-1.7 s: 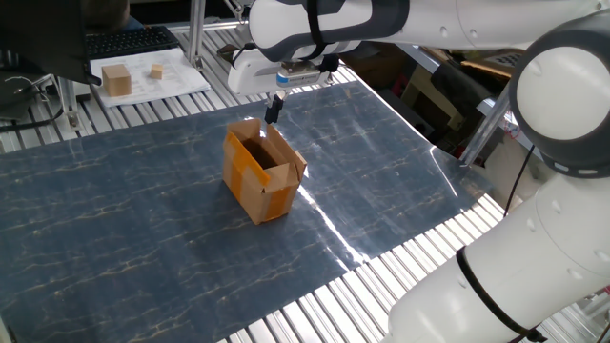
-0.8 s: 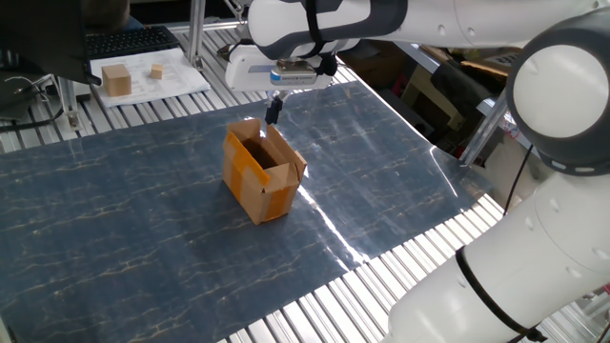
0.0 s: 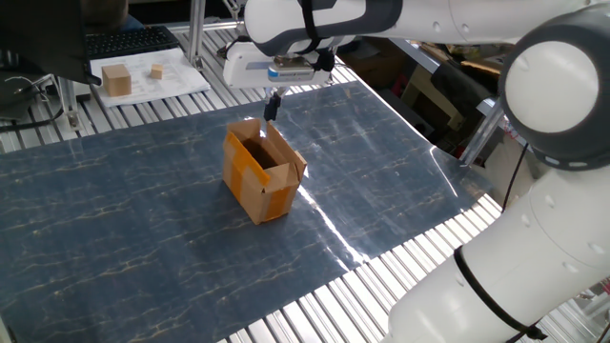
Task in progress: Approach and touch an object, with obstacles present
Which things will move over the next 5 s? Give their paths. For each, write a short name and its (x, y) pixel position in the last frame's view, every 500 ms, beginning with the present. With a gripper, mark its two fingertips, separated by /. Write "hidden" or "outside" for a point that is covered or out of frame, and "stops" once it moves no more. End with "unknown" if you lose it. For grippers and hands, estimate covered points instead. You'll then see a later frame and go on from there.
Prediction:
gripper: (269, 119)/(269, 119) (268, 113)/(268, 113) (271, 107)/(271, 107) (275, 107)/(275, 107) (275, 107)/(275, 107) (276, 107)/(276, 107) (276, 107)/(276, 107) (276, 107)/(276, 107) (280, 109)/(280, 109) (289, 110)/(289, 110) (292, 117)/(292, 117)

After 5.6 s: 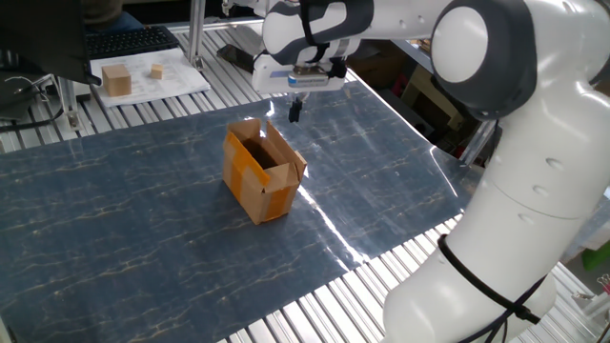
gripper: (293, 121)/(293, 121) (293, 122)/(293, 122) (292, 122)/(292, 122) (292, 122)/(292, 122) (291, 121)/(291, 121) (291, 121)/(291, 121) (297, 122)/(297, 122) (303, 127)/(303, 127) (308, 138)/(308, 138) (312, 148)/(312, 148) (312, 153)/(312, 153)

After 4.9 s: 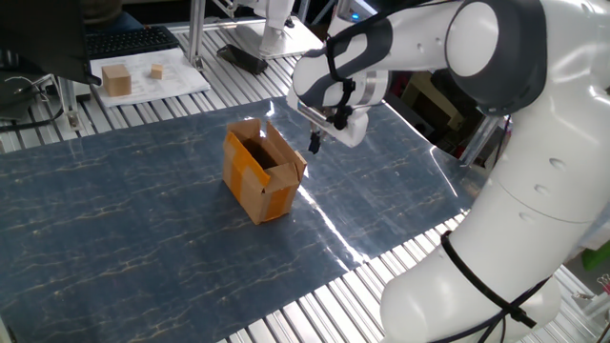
gripper: (313, 152)/(313, 152) (310, 159)/(310, 159) (309, 164)/(309, 164) (306, 169)/(306, 169) (306, 171)/(306, 171) (305, 173)/(305, 173) (303, 171)/(303, 171) (302, 170)/(302, 170) (304, 166)/(304, 166) (310, 156)/(310, 156) (319, 149)/(319, 149)

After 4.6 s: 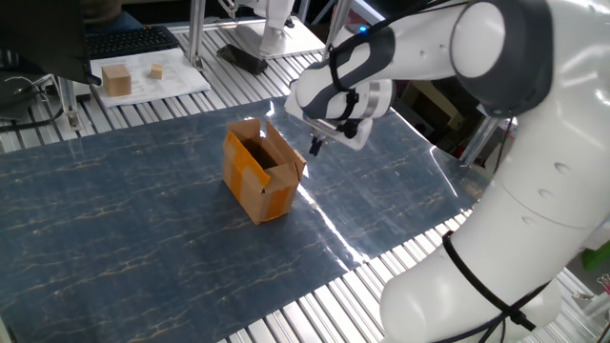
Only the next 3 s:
gripper: (312, 155)/(312, 155) (320, 148)/(320, 148) (324, 144)/(324, 144) (326, 143)/(326, 143) (327, 142)/(327, 142) (322, 140)/(322, 140) (314, 141)/(314, 141)

